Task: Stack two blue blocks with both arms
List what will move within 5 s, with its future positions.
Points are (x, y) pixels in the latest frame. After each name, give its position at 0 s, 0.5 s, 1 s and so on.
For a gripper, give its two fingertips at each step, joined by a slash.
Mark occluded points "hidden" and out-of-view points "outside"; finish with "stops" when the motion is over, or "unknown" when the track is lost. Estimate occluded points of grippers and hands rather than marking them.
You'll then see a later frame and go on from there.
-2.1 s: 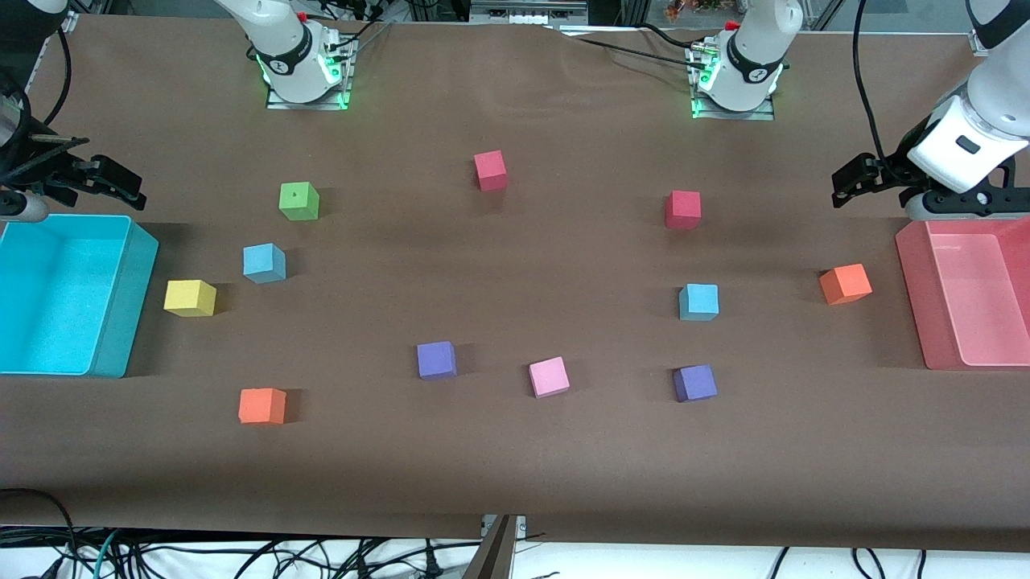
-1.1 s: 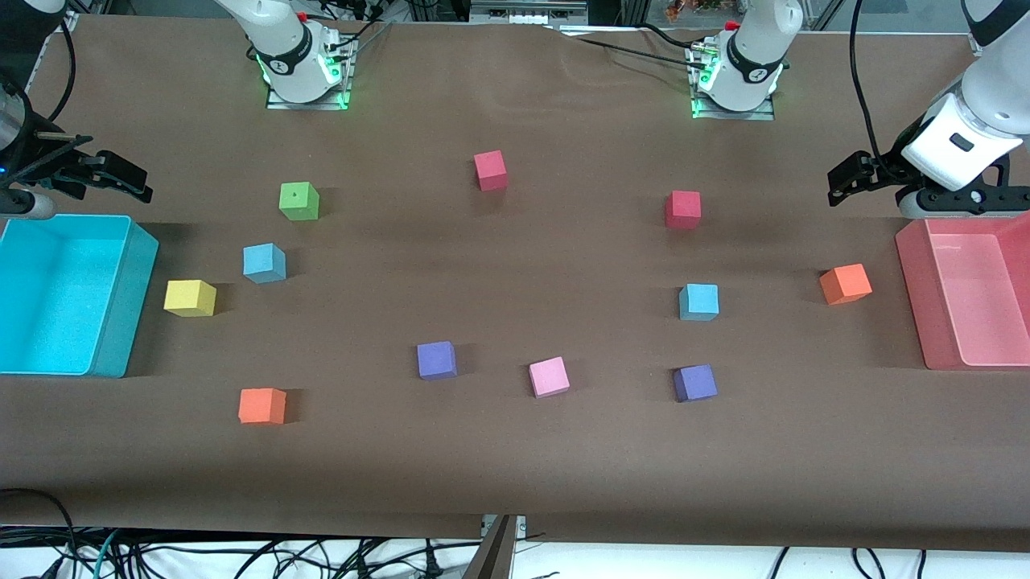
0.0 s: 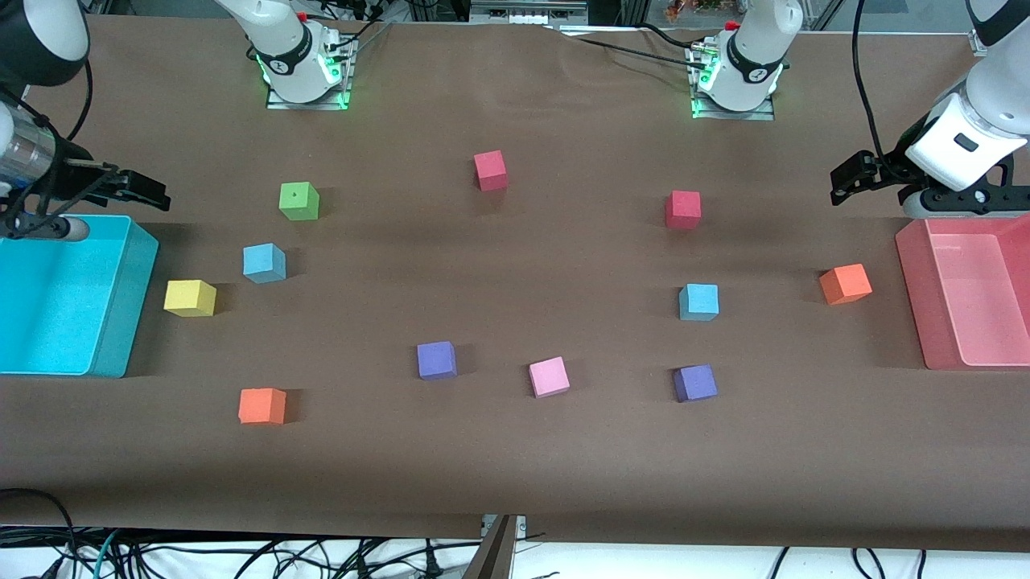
light blue block: (264, 262) (264, 262) (264, 262) (264, 262) (264, 262) (257, 273) (277, 263) (334, 253) (465, 259) (514, 271) (517, 275)
robot's right gripper: (110, 202)/(167, 205) (159, 228)/(208, 232) (208, 251)/(251, 252) (230, 264)/(271, 261) (238, 264)/(278, 261) (245, 273)/(271, 270) (216, 265)/(244, 260) (315, 245)/(344, 243) (456, 255)/(484, 257) (505, 268)/(531, 267) (502, 279)/(534, 278)

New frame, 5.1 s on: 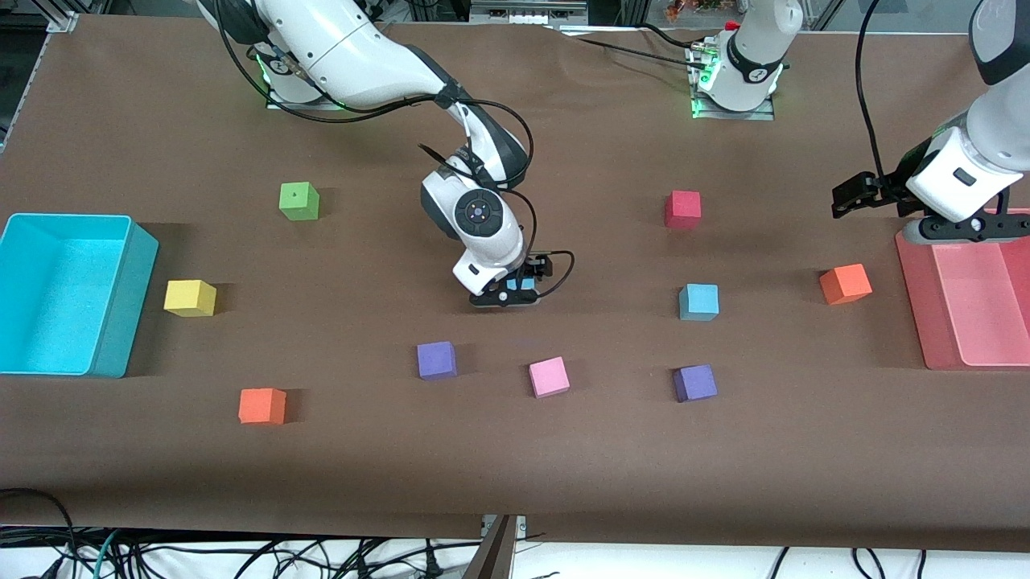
light blue block: (698, 301) (698, 301) (698, 301) (698, 301) (698, 301) (698, 301) (696, 301) (669, 286) (588, 271) (529, 272) hidden
robot's left gripper: (836, 211)/(896, 209) (819, 223)/(877, 223) (759, 255)/(812, 258) (697, 284)/(743, 288) (682, 294)/(724, 298) (675, 298)/(714, 302) (683, 300)/(710, 302) (662, 282)/(691, 283) (574, 266)/(602, 262) (523, 267)/(548, 260) (513, 267)/(538, 260)
robot's right gripper: (498, 280)/(537, 278) (486, 285)/(530, 279) (456, 241)/(500, 220) (459, 244)/(492, 211) (465, 277)/(491, 241) (485, 293)/(506, 256) (503, 287)/(519, 249) (502, 290)/(517, 251) stops

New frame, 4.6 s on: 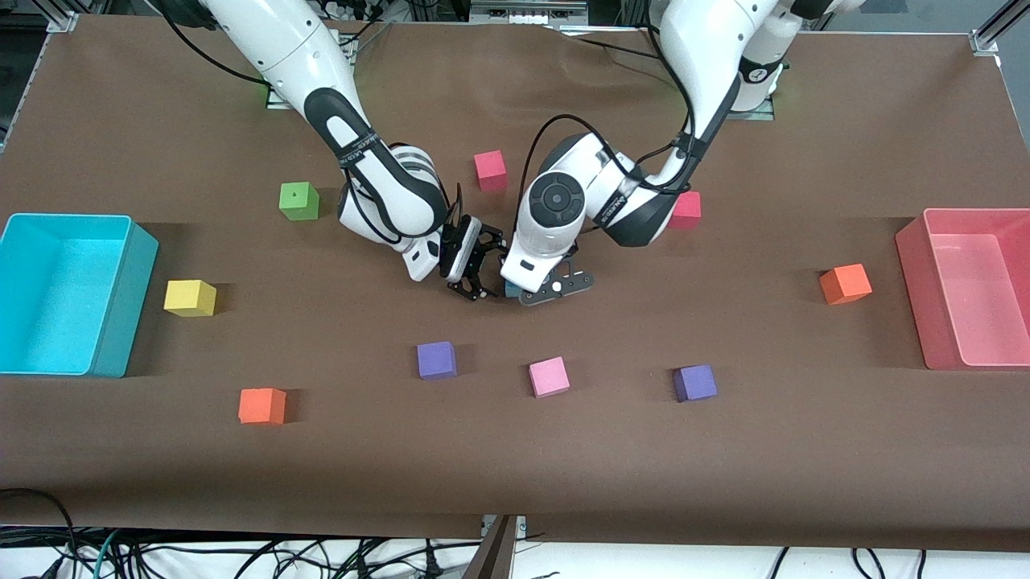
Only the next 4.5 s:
robot's left gripper: (520, 268)/(546, 261) (511, 267)/(536, 260) (510, 269)/(535, 262) (502, 273)/(544, 260) (555, 280)/(602, 266) (708, 277)/(761, 268) (798, 230)/(861, 233) (804, 217)/(868, 220) (804, 214)/(868, 217) (813, 214)/(878, 216)
robot's right gripper: (496, 293)/(511, 255) (496, 294)/(511, 256) (495, 294)/(511, 256) (493, 296)/(508, 258) (471, 281)/(490, 243) (463, 244)/(485, 209) (431, 232)/(448, 200) (324, 244)/(351, 218) (208, 251)/(253, 233) (118, 208)/(180, 206)

